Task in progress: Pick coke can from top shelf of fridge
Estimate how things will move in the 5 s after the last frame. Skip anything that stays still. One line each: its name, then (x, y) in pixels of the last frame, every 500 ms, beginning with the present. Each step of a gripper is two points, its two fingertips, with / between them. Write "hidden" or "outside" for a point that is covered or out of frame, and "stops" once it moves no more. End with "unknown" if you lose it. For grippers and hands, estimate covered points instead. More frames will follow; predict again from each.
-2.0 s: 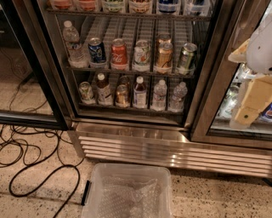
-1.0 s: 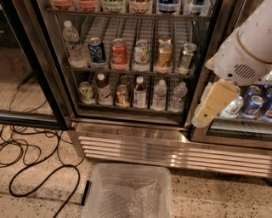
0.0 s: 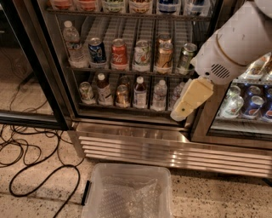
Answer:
robot gripper: (175, 118)/(191, 62) (155, 105)/(178, 57) (139, 98)/(164, 52) (137, 98)/(162, 53) (123, 101)/(150, 57) (112, 91)/(141, 49) (109, 92)/(139, 51) (101, 86)/(135, 46) (100, 78)/(135, 40) (94, 68)/(134, 31) (85, 54)/(129, 22)

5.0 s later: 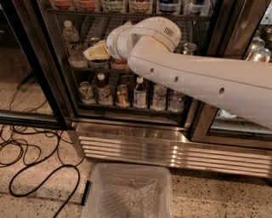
robot gripper: (85, 54)/(129, 22) (81, 52)/(126, 21) (72, 46)/(118, 16) (63, 44)/(108, 13) (62, 41)/(108, 9) (55, 30)/(103, 3) (53, 27)/(101, 0) (53, 18)/(100, 0) (54, 10)/(99, 0) (57, 4)/(98, 0) (62, 1)/(98, 0)

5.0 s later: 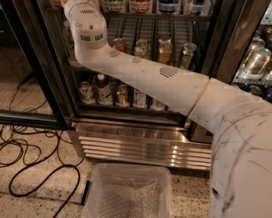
robot gripper: (62, 1)/(98, 0) (64, 1)/(99, 0) (67, 0)/(102, 0) (69, 0)/(104, 0) (71, 0)/(105, 0) (71, 0)/(104, 0) outside outside outside outside outside

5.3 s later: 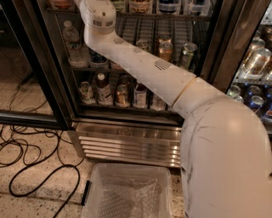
robot gripper: outside outside outside outside outside outside outside outside outside (77, 13)/(96, 13) (75, 28)/(94, 28)

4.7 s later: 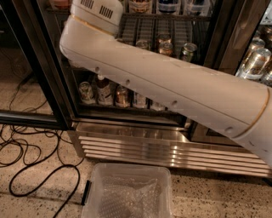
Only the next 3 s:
robot gripper: (77, 13)/(96, 13) (75, 28)/(94, 28) (76, 40)/(96, 40) (80, 61)/(99, 61) (84, 86)/(103, 85) (84, 97)/(103, 95) (85, 123)/(102, 119)

